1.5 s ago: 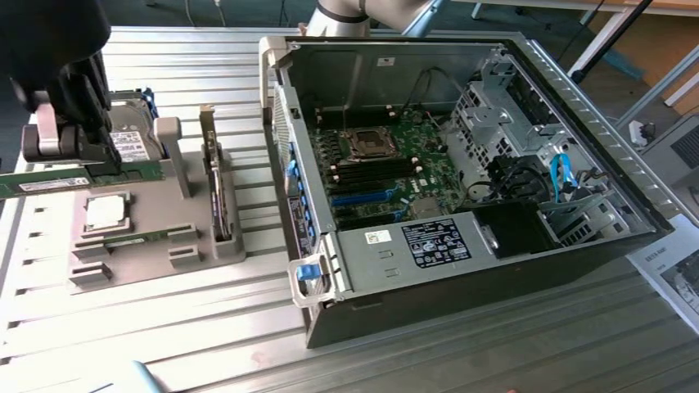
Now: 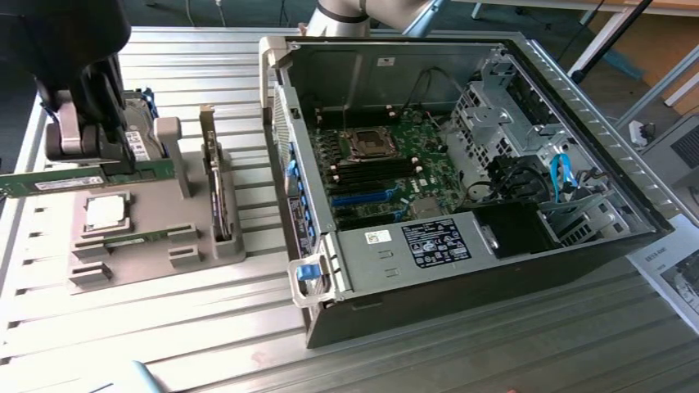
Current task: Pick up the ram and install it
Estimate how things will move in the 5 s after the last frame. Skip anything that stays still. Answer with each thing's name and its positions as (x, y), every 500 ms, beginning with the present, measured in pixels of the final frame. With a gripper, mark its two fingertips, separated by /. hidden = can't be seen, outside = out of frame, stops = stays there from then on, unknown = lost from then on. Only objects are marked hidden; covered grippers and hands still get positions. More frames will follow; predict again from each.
green RAM stick: (85, 178) (92, 178) (99, 177) (106, 177) (113, 177) (124, 177) (135, 176) (146, 176) (158, 176) (169, 176) (182, 176)
black robot gripper: (119, 175)/(119, 169) (126, 174)/(126, 169) (133, 174)/(133, 168) (139, 173)/(139, 168) (146, 173)/(146, 167) (156, 172)/(156, 167) (166, 172)/(166, 167) (177, 173)/(177, 167) (189, 173)/(189, 168) (202, 173)/(202, 168) (214, 174)/(214, 169)

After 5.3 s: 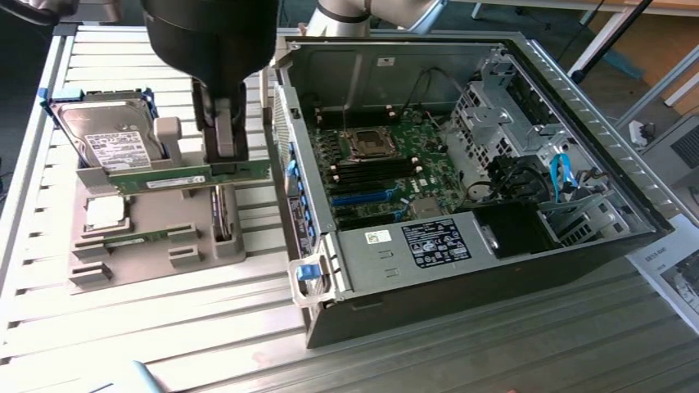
green RAM stick: (192, 177) (206, 176) (219, 175) (231, 174) (245, 172) (259, 169) (272, 166) (289, 163) (305, 160) (318, 158) (331, 155)
black robot gripper: (224, 175)/(224, 169) (238, 174)/(238, 169) (252, 173)/(252, 167) (264, 171)/(264, 165) (277, 168)/(277, 163) (291, 166)/(291, 160) (304, 163)/(304, 158) (321, 160)/(321, 155) (336, 157)/(336, 152) (348, 155)/(348, 150) (360, 153)/(360, 148)

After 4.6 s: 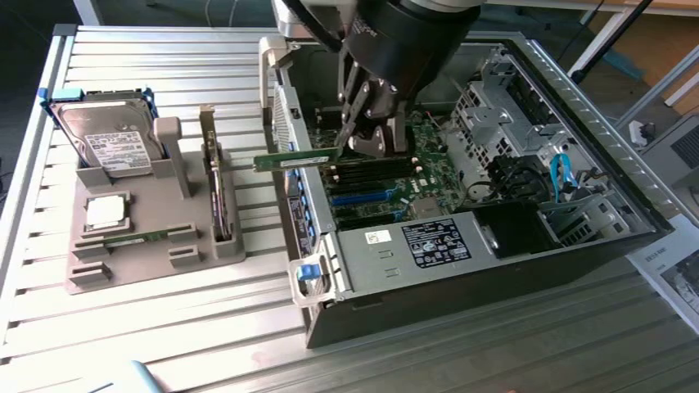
green RAM stick: (321, 157) (334, 155) (346, 153) (359, 150) (371, 148) (383, 146) (393, 146) (401, 145) (405, 146) (405, 152) (410, 154)
black robot gripper: (351, 155)/(351, 150) (363, 153)/(363, 147) (375, 151)/(375, 145) (387, 149)/(386, 143) (399, 147)/(398, 141) (412, 145)/(411, 139) (423, 144)/(422, 139) (430, 143)/(429, 138) (435, 145)/(434, 139) (435, 150)/(434, 144) (439, 152)/(438, 146)

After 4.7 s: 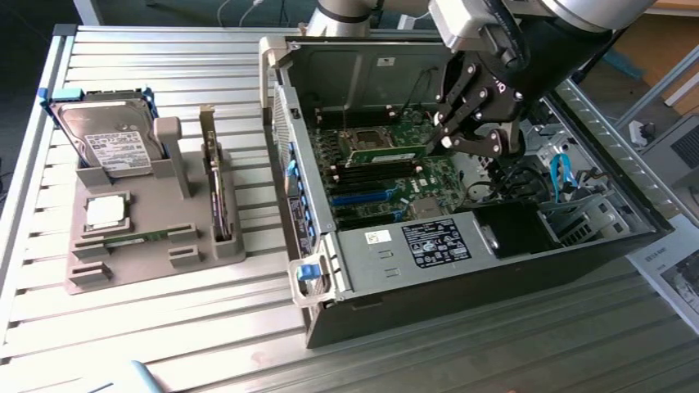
green RAM stick: (405, 154) (413, 153) (422, 153) (430, 152) (435, 153) (437, 157) (439, 161) (441, 165) (440, 164) (436, 155) (431, 143)
black robot gripper: (435, 152)/(434, 146) (443, 151)/(441, 146) (450, 151)/(449, 146) (458, 151)/(457, 145) (464, 152)/(463, 147) (466, 156)/(465, 150) (468, 159)/(467, 154) (470, 163)/(469, 157) (469, 162)/(468, 156) (463, 152)/(462, 147) (457, 141)/(455, 135)

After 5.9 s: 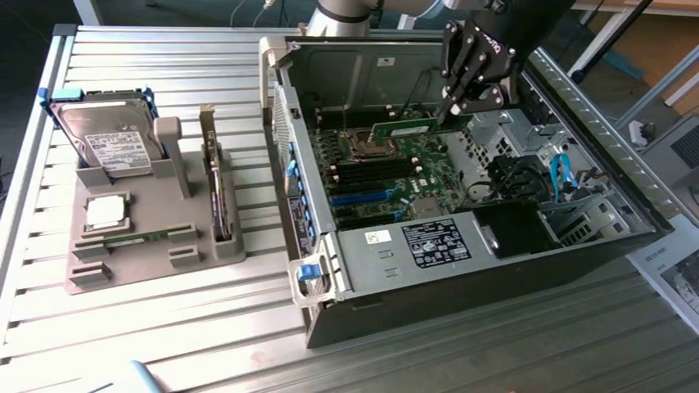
green RAM stick: (421, 126) (420, 125) (419, 124) (420, 126) (421, 129) (421, 130) (419, 130) (416, 127) (412, 118) stops
black robot gripper: (444, 123)/(443, 119) (444, 123)/(443, 118) (443, 122)/(442, 118) (444, 124)/(443, 120) (446, 127)/(444, 123) (446, 128)/(444, 124) (444, 128)/(443, 123) (440, 124)/(439, 120) (436, 116)/(435, 112) stops

